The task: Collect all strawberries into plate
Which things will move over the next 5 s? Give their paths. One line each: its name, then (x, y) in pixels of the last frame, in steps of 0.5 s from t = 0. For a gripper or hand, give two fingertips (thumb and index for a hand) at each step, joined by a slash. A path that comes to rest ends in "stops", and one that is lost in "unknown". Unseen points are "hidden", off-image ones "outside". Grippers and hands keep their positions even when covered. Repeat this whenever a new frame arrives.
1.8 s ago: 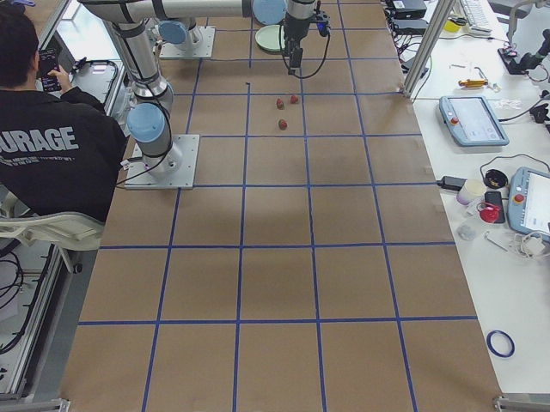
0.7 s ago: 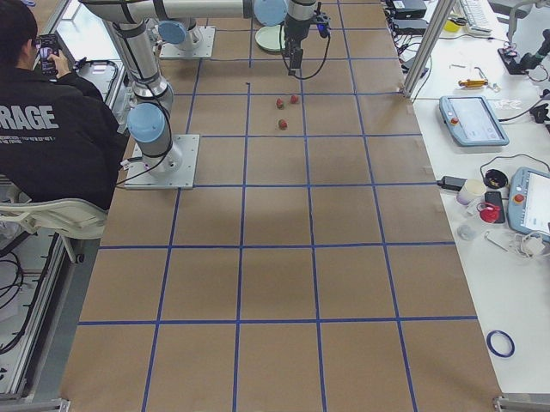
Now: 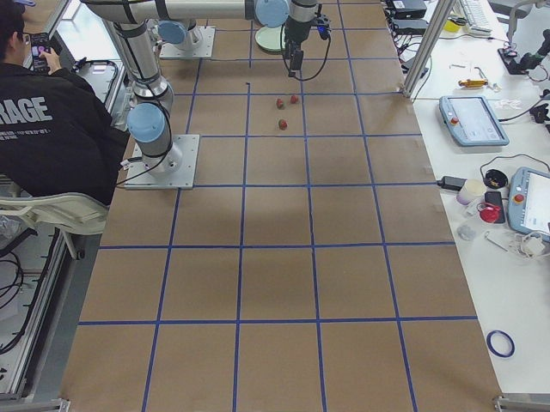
person's right hand: (41, 53)/(51, 48) (39, 55)/(48, 51) (39, 56)/(47, 52) (41, 56)/(50, 52) (42, 56)/(51, 52) (48, 60)/(58, 57) (45, 61)/(55, 58) (47, 62)/(58, 59) (55, 66)/(66, 62) (60, 72)/(71, 68) (65, 78)/(76, 74)
robot's right gripper: (287, 60)/(291, 76) (287, 60)/(291, 76) (287, 60)/(291, 76) (287, 60)/(291, 77) (287, 60)/(291, 77) (287, 61)/(291, 78) (291, 76)/(295, 92) (290, 97)/(293, 113) (285, 112)/(286, 127) (281, 116)/(280, 130) (281, 120)/(280, 131)

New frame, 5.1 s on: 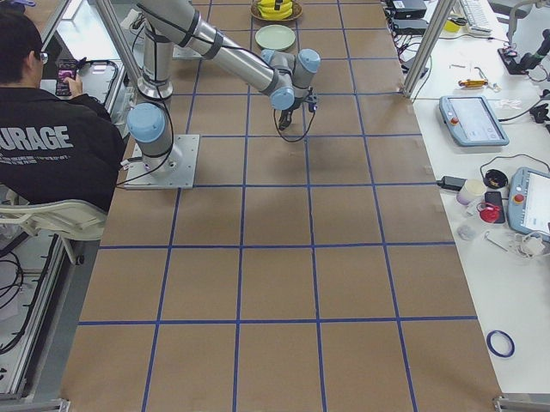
red strawberry: (283, 124) (286, 105) (288, 86) (290, 72) (287, 77) (284, 82) (284, 84) hidden hidden hidden hidden
person's right hand: (66, 80)/(77, 76) (64, 84)/(75, 80) (62, 87)/(72, 84) (60, 90)/(71, 88) stops
robot's right gripper: (281, 121)/(280, 130) (286, 120)/(285, 125) (295, 88)/(295, 94) (288, 67)/(288, 73) (285, 73)/(285, 78) (283, 79)/(283, 84) (282, 75)/(283, 85) (285, 69)/(288, 84) (281, 81)/(288, 94) (272, 93)/(280, 106) (271, 97)/(278, 109)

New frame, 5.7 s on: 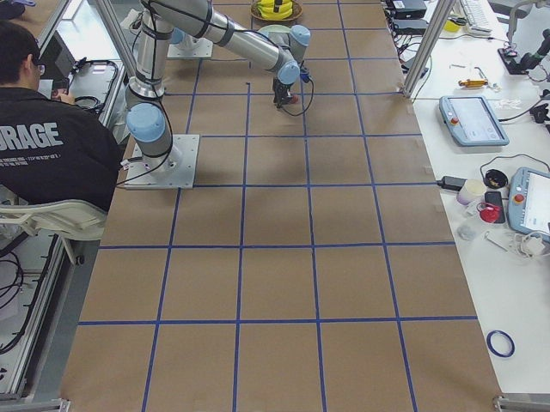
red strawberry: (280, 104) (284, 95) (287, 86) (288, 78) (283, 74) (280, 74) (278, 75) stops
robot's right gripper: (275, 103)/(278, 108) (280, 100)/(282, 104) (286, 87)/(289, 92) (285, 77)/(288, 81) (279, 72)/(281, 77) (276, 71)/(278, 75) (274, 72)/(276, 76) (272, 71)/(275, 78) (274, 63)/(280, 75) (284, 66)/(292, 79) (290, 80)/(300, 93)

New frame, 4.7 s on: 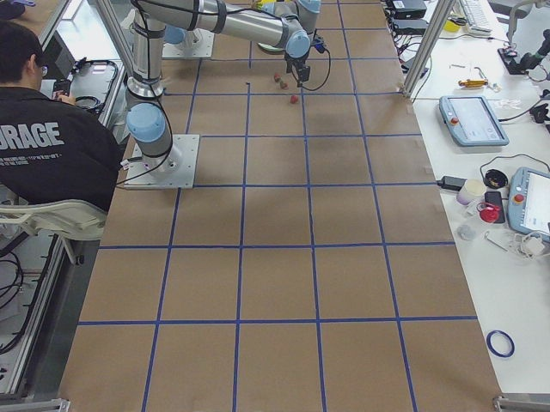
red strawberry: (294, 100) (294, 100) (294, 100) (294, 99) (296, 97) (299, 94) (300, 85) (298, 79) (295, 77) stops
robot's right gripper: (288, 73)/(298, 86) (290, 84)/(300, 98) (289, 91)/(298, 105) (288, 94)/(296, 106) (290, 99)/(294, 105) (294, 96)/(297, 101) (298, 84)/(301, 88) (296, 73)/(298, 78) (292, 71)/(294, 76) (288, 73)/(290, 78) (286, 73)/(290, 81)

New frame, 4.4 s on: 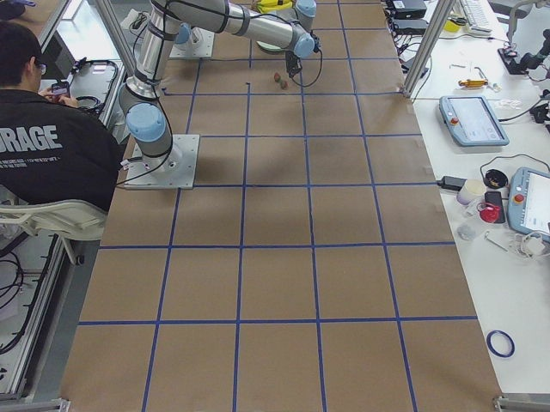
person's right hand: (59, 98)/(70, 94) (60, 99)/(71, 95) (61, 100)/(71, 96) (63, 100)/(73, 97) (66, 100)/(77, 97) stops
robot's left gripper: outside/(280, 6) outside/(280, 7) outside/(280, 7) outside/(282, 9) (287, 7)/(290, 19) (295, 25)/(300, 37) (299, 45)/(305, 57) (297, 61)/(304, 72) (294, 70)/(301, 81) (292, 74)/(297, 85) (292, 79)/(295, 85)
robot's right gripper: (288, 73)/(291, 77) (286, 74)/(289, 81) (287, 64)/(294, 78) (290, 53)/(297, 67) (292, 53)/(299, 68) (296, 59)/(302, 74) (296, 63)/(302, 79) (293, 70)/(299, 86) (291, 73)/(296, 90) stops

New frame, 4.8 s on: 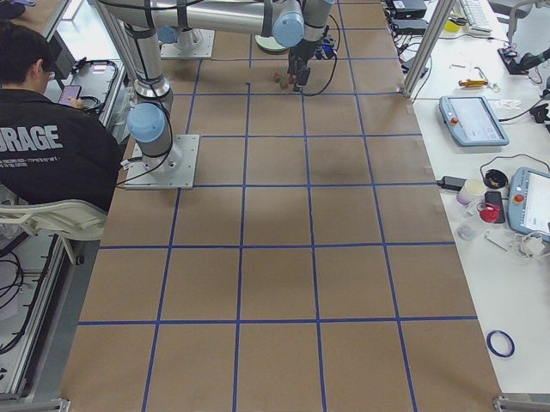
person's right hand: (70, 100)/(79, 98) (70, 100)/(79, 98) (70, 100)/(79, 98) (70, 100)/(79, 98) (70, 100)/(78, 98) (70, 100)/(79, 98) (71, 100)/(80, 97) (72, 100)/(81, 97) (70, 90)/(77, 87) (67, 78)/(72, 75) (64, 68)/(68, 64)
robot's left gripper: (292, 77)/(296, 86) (292, 79)/(294, 84) (293, 67)/(295, 71) (292, 43)/(293, 47) (285, 32)/(285, 37) (281, 31)/(280, 37) (286, 23)/(285, 36) (291, 21)/(290, 34) (295, 25)/(296, 38) (294, 41)/(297, 53) (288, 57)/(291, 68)

